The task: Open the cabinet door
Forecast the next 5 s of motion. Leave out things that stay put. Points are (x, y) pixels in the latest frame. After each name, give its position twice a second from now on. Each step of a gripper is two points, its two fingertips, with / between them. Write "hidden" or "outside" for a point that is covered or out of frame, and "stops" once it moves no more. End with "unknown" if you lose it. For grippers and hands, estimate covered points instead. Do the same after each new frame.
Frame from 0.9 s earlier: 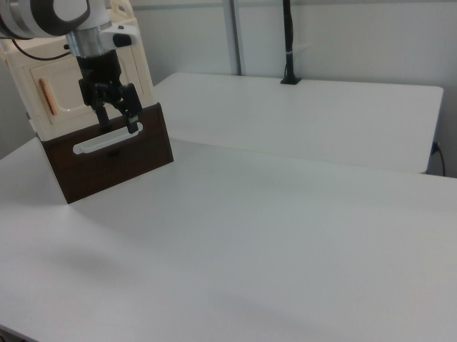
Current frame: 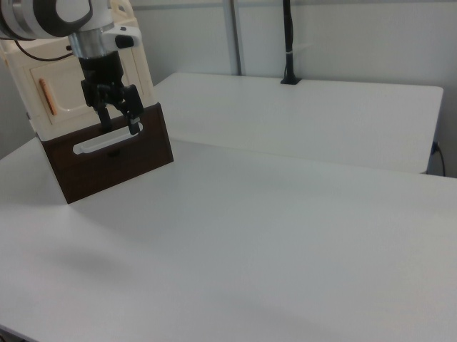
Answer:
gripper: (135, 133)/(109, 126) (116, 115)/(85, 111) (76, 99)/(41, 103) (68, 91)/(33, 98) (59, 94)/(26, 102) (57, 89)/(31, 96) (50, 94)/(43, 96) (50, 94)/(44, 96) (65, 105)/(48, 108) (83, 82)/(47, 88) (47, 66)/(9, 74)

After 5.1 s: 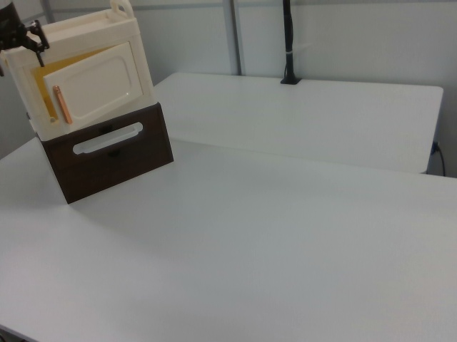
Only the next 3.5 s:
cream cabinet door with orange handle: (96, 87) (96, 87) (101, 87) (124, 85) (148, 83) (158, 81) (161, 80) (164, 79)
gripper: (40, 65)/(2, 74) (42, 76)/(6, 84) (58, 82)/(23, 90) (121, 89)/(85, 96) (127, 99)/(91, 104) (131, 94)/(96, 99) (149, 92)/(115, 97) (145, 114)/(112, 116)

